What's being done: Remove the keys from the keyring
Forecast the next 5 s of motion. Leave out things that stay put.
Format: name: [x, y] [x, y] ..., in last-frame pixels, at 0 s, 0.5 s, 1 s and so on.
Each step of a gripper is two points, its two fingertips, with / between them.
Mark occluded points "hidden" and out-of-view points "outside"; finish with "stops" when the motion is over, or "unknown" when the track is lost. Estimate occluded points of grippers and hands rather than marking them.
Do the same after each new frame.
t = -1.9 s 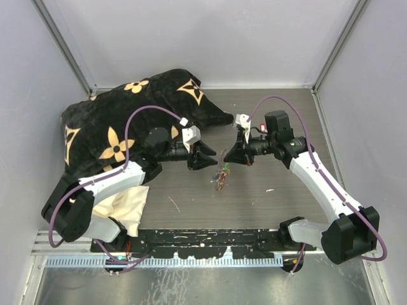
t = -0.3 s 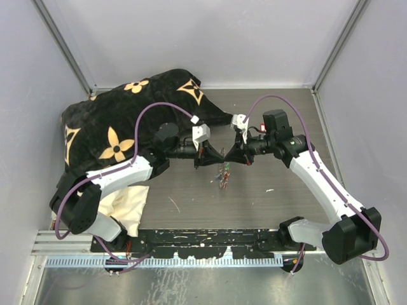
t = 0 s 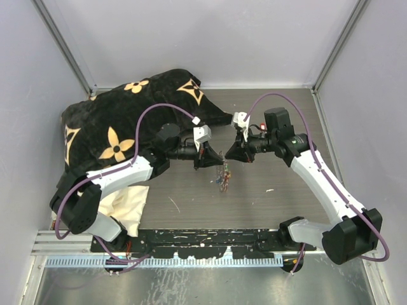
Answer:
keyring with colored keys: [223, 174] [220, 174] [217, 172] [216, 176] [216, 174] [217, 175] [217, 176] [218, 177] [221, 177] [223, 170] [224, 159]
robot's left gripper: [223, 162]/[223, 162] [219, 164]/[219, 164] [215, 161]/[216, 162] [217, 163]/[217, 163] [217, 163]/[218, 164] [218, 163]/[218, 164] [219, 164]/[219, 165] [219, 165]/[219, 166] [213, 155]/[217, 165] [197, 154]/[206, 162] [217, 166]/[223, 177]
robot's right gripper: [226, 156]/[226, 155] [229, 158]/[230, 154] [229, 174]/[228, 168] [224, 168]/[223, 164] [222, 167]/[222, 166] [222, 166]/[221, 165] [221, 167]/[220, 165] [219, 167]/[219, 167] [221, 167]/[221, 167] [233, 162]/[233, 162] [231, 149]/[231, 149]

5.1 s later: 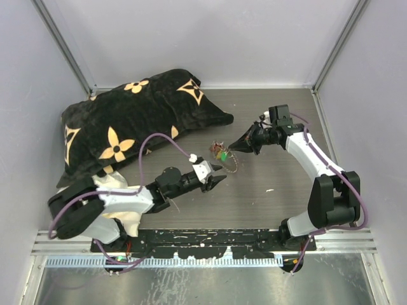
keyring with colored keys: [224, 156] [225, 159] [225, 161] [225, 161] [226, 166] stops
robot's left gripper: [222, 166]/[226, 174] [216, 151]/[220, 158] [211, 155]/[215, 161] [214, 153]/[218, 159] [218, 156]/[223, 161] [217, 152]/[222, 157] [219, 151]/[224, 154] [219, 153]/[224, 156] [220, 154]/[224, 157] [220, 155]/[221, 155] [220, 155]/[220, 155]
robot's right gripper: [230, 149]/[230, 149] [226, 156]/[226, 156] stops

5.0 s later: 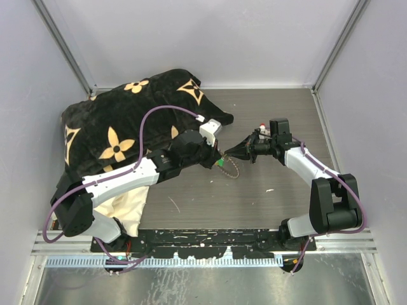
robot's left gripper: [220, 155]/[220, 155] [219, 154]/[219, 154] [211, 157]/[215, 162] [217, 158]/[219, 166] [220, 154]/[221, 159] [220, 152]/[222, 157] [220, 153]/[223, 159] [222, 157]/[225, 164] [220, 153]/[224, 162] stops

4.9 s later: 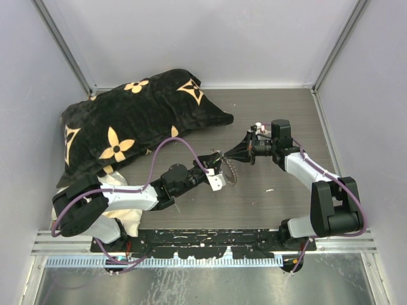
keyring with colored keys: [226, 167] [225, 166] [224, 166] [223, 165] [222, 164] [222, 163] [218, 164] [219, 174] stops
robot's left gripper: [219, 154]/[222, 160] [221, 155]/[223, 159] [222, 156]/[222, 158] [221, 156]/[222, 157] [220, 158]/[221, 159] [220, 158]/[220, 158] [217, 158]/[218, 159] [217, 163]/[217, 164] stops
robot's right gripper: [224, 156]/[224, 156] [224, 156]/[224, 156] [224, 156]/[224, 156] [224, 156]/[224, 156] [224, 154]/[225, 159] [231, 141]/[232, 143] [240, 165]/[238, 144] [229, 166]/[225, 152] [220, 163]/[218, 157] [220, 165]/[218, 159] [221, 167]/[219, 161]

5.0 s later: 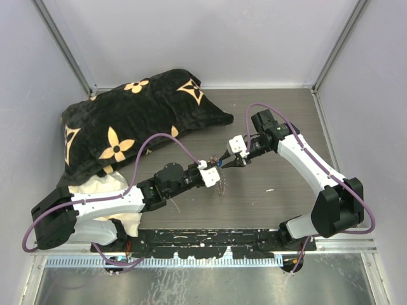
robot's left gripper: [217, 164]/[217, 165] [218, 162]/[218, 163] [218, 163]/[218, 164] [200, 152]/[210, 165] [207, 166]/[212, 177] [213, 170]/[215, 179] [218, 166]/[219, 172] [220, 167]/[220, 168] [218, 167]/[218, 168] [218, 167]/[218, 168] [213, 167]/[216, 173]
robot's right gripper: [221, 167]/[219, 161] [220, 167]/[218, 163] [219, 164]/[219, 164] [221, 163]/[221, 163] [222, 166]/[222, 166] stops

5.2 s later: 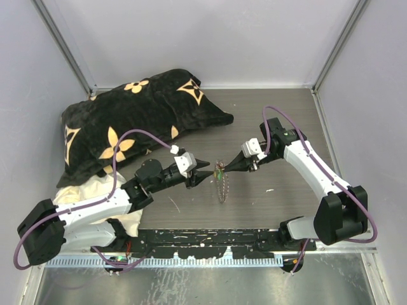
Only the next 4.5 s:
robot's left gripper: [210, 164]/[213, 171] [215, 164]/[218, 172] [220, 166]/[222, 172] [222, 169]/[222, 170] [217, 167]/[217, 168] [213, 165]/[214, 165] [212, 167]/[213, 167] [214, 167]/[214, 168] [215, 166]/[215, 167] [212, 161]/[214, 167]
robot's right gripper: [223, 170]/[223, 170] [223, 170]/[223, 170] [223, 170]/[223, 170] [223, 170]/[223, 170] [226, 174]/[223, 164] [226, 165]/[223, 155] [219, 168]/[217, 161] [217, 169]/[215, 163] [215, 169]/[213, 166] [214, 168]/[214, 168]

